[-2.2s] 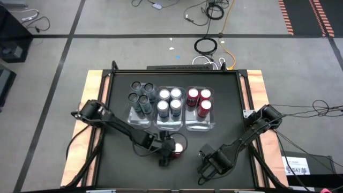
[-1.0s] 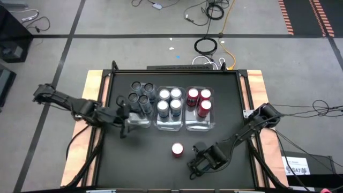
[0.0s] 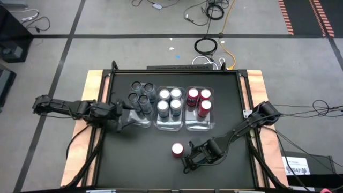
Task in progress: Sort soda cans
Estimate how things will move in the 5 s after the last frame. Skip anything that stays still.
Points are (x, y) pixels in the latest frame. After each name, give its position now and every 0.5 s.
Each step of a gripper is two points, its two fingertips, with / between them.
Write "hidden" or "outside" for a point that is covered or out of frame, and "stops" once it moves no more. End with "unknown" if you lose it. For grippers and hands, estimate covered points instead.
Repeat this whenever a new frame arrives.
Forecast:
red soda can: (177, 150) (177, 150) (177, 150) hidden (177, 150) hidden hidden hidden hidden hidden (197, 113)
robot's right gripper: (188, 163)/(199, 158) (188, 162)/(199, 158) (185, 150)/(197, 147) (173, 147)/(186, 143) (172, 150)/(184, 145) (174, 154)/(186, 149) (176, 152)/(186, 148) (178, 135)/(189, 131) (177, 118)/(187, 113) (180, 113)/(187, 105) (196, 113)/(202, 104)

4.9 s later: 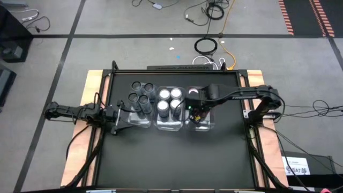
red soda can: (197, 114) (195, 110) (192, 109) stops
robot's right gripper: (195, 113)/(202, 104) (195, 113)/(198, 104) (190, 116)/(193, 107) (190, 115)/(194, 105) (191, 113)/(195, 103) (191, 112)/(196, 102) (191, 113)/(196, 102) (192, 108)/(199, 96) (209, 117)/(215, 103) (199, 131)/(201, 117) (205, 129)/(204, 116)

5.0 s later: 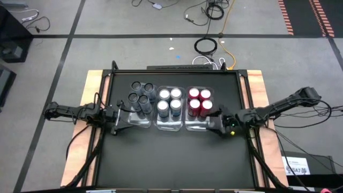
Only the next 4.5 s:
robot's right gripper: (205, 129)/(204, 116) (210, 126)/(211, 115) (218, 119)/(218, 106) (217, 123)/(216, 109) stops

